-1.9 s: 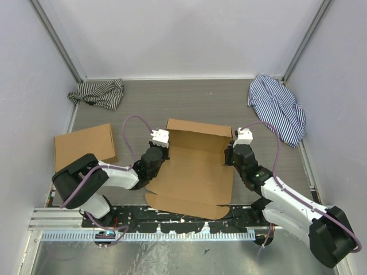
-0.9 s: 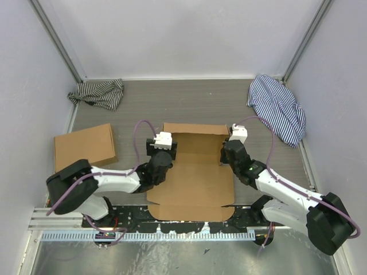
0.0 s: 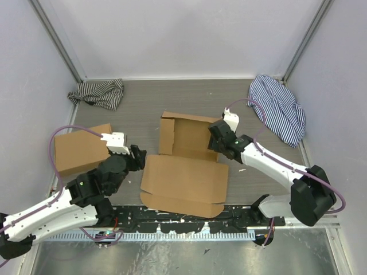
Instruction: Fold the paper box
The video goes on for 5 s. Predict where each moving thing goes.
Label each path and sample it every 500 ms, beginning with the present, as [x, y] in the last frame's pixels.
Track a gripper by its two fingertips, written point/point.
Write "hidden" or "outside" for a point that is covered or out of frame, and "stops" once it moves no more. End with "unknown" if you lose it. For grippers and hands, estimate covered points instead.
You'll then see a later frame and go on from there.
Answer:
open cardboard box with lid: [186, 166] [186, 164] [186, 159] [187, 156] [187, 156] [187, 156] [190, 161] [194, 166] [197, 169] [197, 172] [196, 175]
robot's left gripper: [132, 149]/[145, 150] [128, 157]/[142, 158] [127, 158]/[139, 158] [129, 160]/[141, 160] [128, 161]/[140, 161] [131, 154]/[144, 154] [130, 120]/[142, 115] [142, 136]/[150, 132] [143, 135]/[151, 131] [156, 136]/[162, 134] [166, 140]/[172, 138]
robot's right gripper: [212, 144]/[222, 146] [218, 126]/[231, 127] [218, 122]/[233, 123] [218, 107]/[230, 107] [215, 117]/[225, 118] [219, 130]/[220, 130] [224, 140]/[225, 140] [226, 144]/[227, 144] [229, 137]/[230, 137] [227, 141]/[228, 142] [226, 142]/[227, 142]

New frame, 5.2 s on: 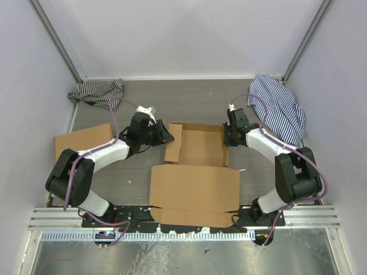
open cardboard box with lid: [196, 176] [193, 177] [193, 178] [191, 177] [189, 177] [187, 176] [187, 174] [187, 174] [187, 174] [188, 179] [188, 181]
robot's left gripper: [167, 140]/[174, 138] [164, 139]/[171, 139] [162, 142]/[168, 143] [164, 142]/[164, 142] [163, 142]/[163, 142] [159, 142]/[168, 144] [150, 135]/[160, 136] [136, 147]/[147, 148] [134, 155]/[144, 155] stops
robot's right gripper: [224, 144]/[225, 144] [222, 143]/[223, 143] [220, 142]/[221, 142] [220, 143]/[221, 143] [219, 144]/[220, 144] [218, 145]/[219, 145] [217, 138]/[223, 139] [197, 113]/[206, 110] [183, 121]/[191, 115] [184, 128]/[190, 122] [187, 124]/[194, 118]

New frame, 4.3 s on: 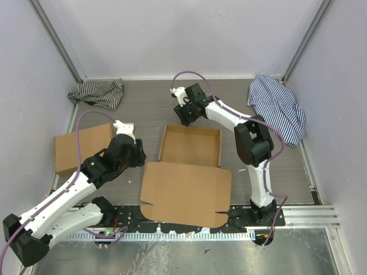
open cardboard box with lid: [188, 178] [188, 180] [188, 183] [188, 183] [179, 178] [163, 162] [176, 151] [187, 141] [181, 141] [178, 141] [175, 142]
closed flat cardboard box: [85, 149] [85, 149] [85, 149] [85, 149] [84, 148] [83, 142] [85, 138] [87, 133] stops
robot's left gripper: [135, 155]/[145, 155] [135, 155]/[145, 155] [134, 154]/[145, 155] [134, 155]/[144, 155] [134, 155]/[144, 155] [134, 155]/[144, 155] [134, 155]/[144, 155] [137, 156]/[147, 156] [140, 158]/[150, 157] [136, 159]/[146, 158] [136, 163]/[146, 162]
robot's right gripper: [183, 123]/[190, 117] [186, 128]/[193, 122] [180, 119]/[187, 112] [178, 131]/[183, 124] [180, 136]/[184, 132] [200, 125]/[200, 125] [229, 136]/[230, 136] [226, 155]/[229, 158] [199, 126]/[214, 131] [213, 137]/[226, 136] [210, 138]/[220, 137]

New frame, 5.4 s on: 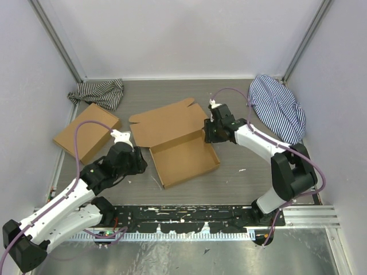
open cardboard box with lid: [174, 142] [181, 133] [186, 140] [189, 144] [189, 144] [189, 144] [188, 144] [188, 145] [186, 144] [184, 147] [183, 146]
robot's left gripper: [136, 164]/[146, 163] [137, 164]/[147, 164] [141, 154]/[152, 154] [133, 137]/[146, 133] [146, 135]/[156, 131] [148, 132]/[159, 128] [150, 124]/[157, 121] [154, 117]/[157, 116] stops
robot's right gripper: [205, 141]/[213, 140] [209, 147]/[211, 147] [215, 157]/[222, 157] [219, 126]/[239, 130] [223, 124]/[238, 129] [216, 128]/[228, 132] [214, 118]/[220, 120] [215, 118]/[217, 119] [213, 119]/[213, 119] [216, 113]/[227, 114] [219, 116]/[229, 116]

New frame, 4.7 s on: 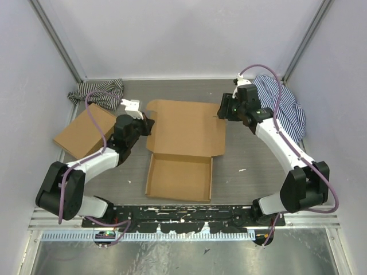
open cardboard box with lid: [183, 148] [183, 145] [182, 141] [182, 138] [183, 134] [185, 131] [186, 127] [185, 129] [184, 131] stops
robot's left gripper: [153, 120]/[153, 120] [151, 114]/[151, 114] [148, 113]/[148, 113] [148, 112]/[148, 112] [148, 112]/[148, 112] [146, 112]/[150, 113] [133, 104]/[144, 104] [138, 105]/[151, 108] [133, 98]/[145, 100] [147, 93]/[154, 97] [150, 94]/[156, 98]
robot's right gripper: [218, 113]/[229, 114] [221, 118]/[232, 118] [221, 122]/[232, 122] [218, 117]/[232, 116] [214, 117]/[218, 117] [216, 117]/[216, 117] [222, 109]/[222, 109] [216, 116]/[217, 116] [217, 120]/[217, 120] stops

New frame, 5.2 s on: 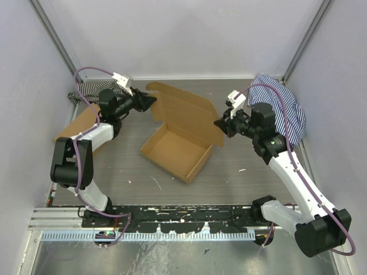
open cardboard box with lid: [182, 132] [184, 131] [185, 130] [182, 137] [180, 141] [185, 142] [186, 148] [187, 153] [186, 160] [185, 167] [186, 171]
robot's left gripper: [151, 94]/[156, 97] [158, 100]/[158, 100] [156, 103]/[156, 103] [153, 115]/[153, 115] [150, 120]/[150, 120] [153, 116]/[153, 116] [157, 125]/[158, 125] [156, 133]/[157, 133] [157, 141]/[157, 141] [160, 146]/[160, 146] [160, 156]/[160, 156]
robot's right gripper: [215, 122]/[215, 121] [215, 119]/[215, 119] [219, 113]/[220, 112] [217, 120]/[217, 120] [214, 128]/[215, 128] [219, 121]/[220, 121] [222, 129]/[222, 129] [218, 136]/[219, 136] [219, 144]/[220, 144] [215, 159]/[218, 159] [216, 167]/[221, 167]

